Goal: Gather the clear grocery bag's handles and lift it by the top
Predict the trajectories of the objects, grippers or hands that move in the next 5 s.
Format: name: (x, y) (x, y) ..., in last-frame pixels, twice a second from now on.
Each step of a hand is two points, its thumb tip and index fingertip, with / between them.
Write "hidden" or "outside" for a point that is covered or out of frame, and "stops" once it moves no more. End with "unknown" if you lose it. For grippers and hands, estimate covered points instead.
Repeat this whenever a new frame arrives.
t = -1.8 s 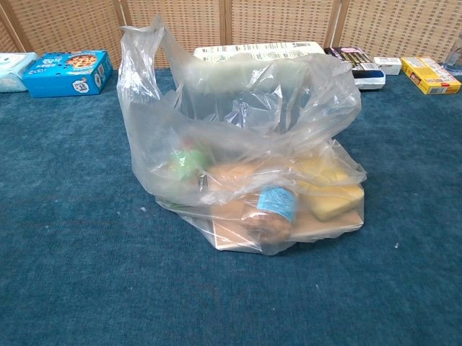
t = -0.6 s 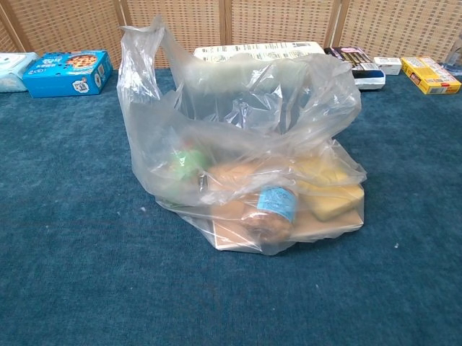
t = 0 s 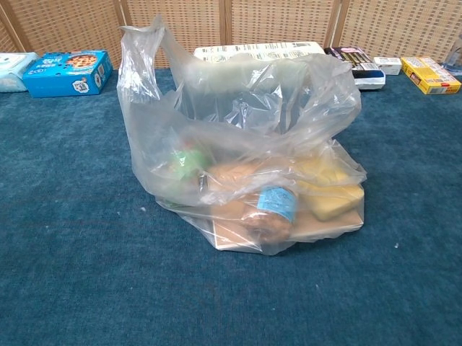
clear plastic grocery bag: (243, 146) (243, 146) (243, 146) (243, 146) (246, 146) (250, 144) (252, 144) (253, 145) (255, 146) (253, 141) (249, 138)
left robot hand: outside outside (1, 62)/(40, 67) (56, 64)/(101, 63) (117, 45)/(159, 58) (159, 13)/(202, 37) (161, 0)/(224, 27) (153, 0)/(228, 30) (152, 0)/(242, 38) (142, 0)/(239, 10) (58, 0)/(193, 10)

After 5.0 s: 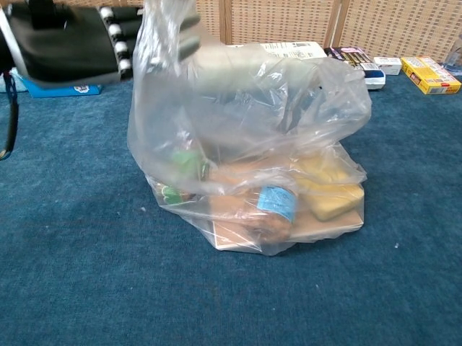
clear plastic grocery bag: (249, 138) (252, 145) (248, 146) (251, 148) (253, 145) (252, 137) (250, 120) (250, 108) (250, 107) (244, 108) (244, 109)
left robot hand: (58, 0)/(193, 10) (111, 0)/(231, 38) (105, 0)/(211, 46) (137, 0)/(230, 49) (164, 0)/(243, 21) (157, 0)/(227, 0) (126, 0)/(195, 0) outside outside outside outside

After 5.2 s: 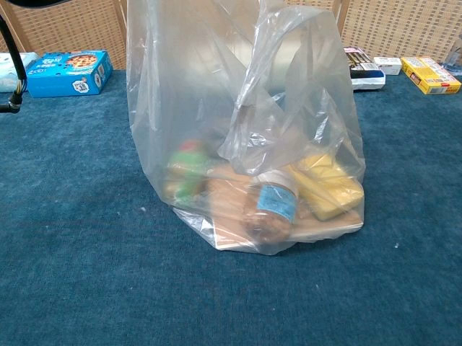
clear plastic grocery bag: (244, 109) (245, 109) (248, 108) (252, 108) (252, 109) (253, 110) (253, 109) (253, 109) (254, 110) (255, 108) (264, 105)
right robot hand: outside outside outside (422, 114)/(374, 40) (370, 77)/(322, 5) (327, 88)/(274, 28) (356, 87)/(311, 42) (347, 68)/(296, 0) (320, 91)/(266, 33) (373, 88)/(329, 45) (445, 93)/(409, 55)

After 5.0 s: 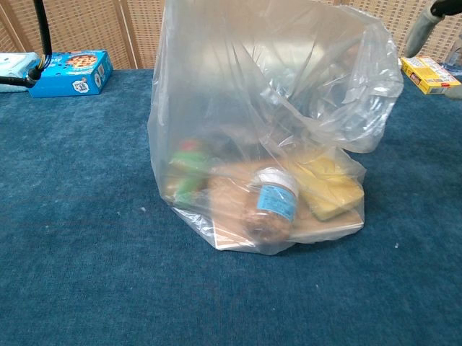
clear plastic grocery bag: (264, 105) (264, 105) (264, 105) (261, 105) (257, 107) (260, 104) (263, 98) (263, 96) (265, 94) (267, 93) (270, 92)
right robot hand: (445, 93)/(409, 55) (417, 71)/(373, 10) (388, 86)/(343, 9) (354, 94)/(315, 19) (323, 86)/(322, 58) (337, 50)/(349, 28) (339, 10)/(346, 0) outside outside outside outside

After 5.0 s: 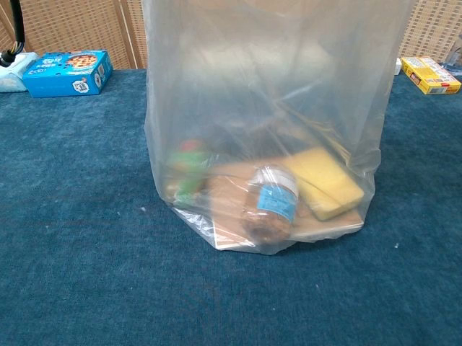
clear plastic grocery bag: (270, 92) (275, 91) (274, 90) (277, 89) (277, 89) (275, 89) (276, 89) (277, 89) stops

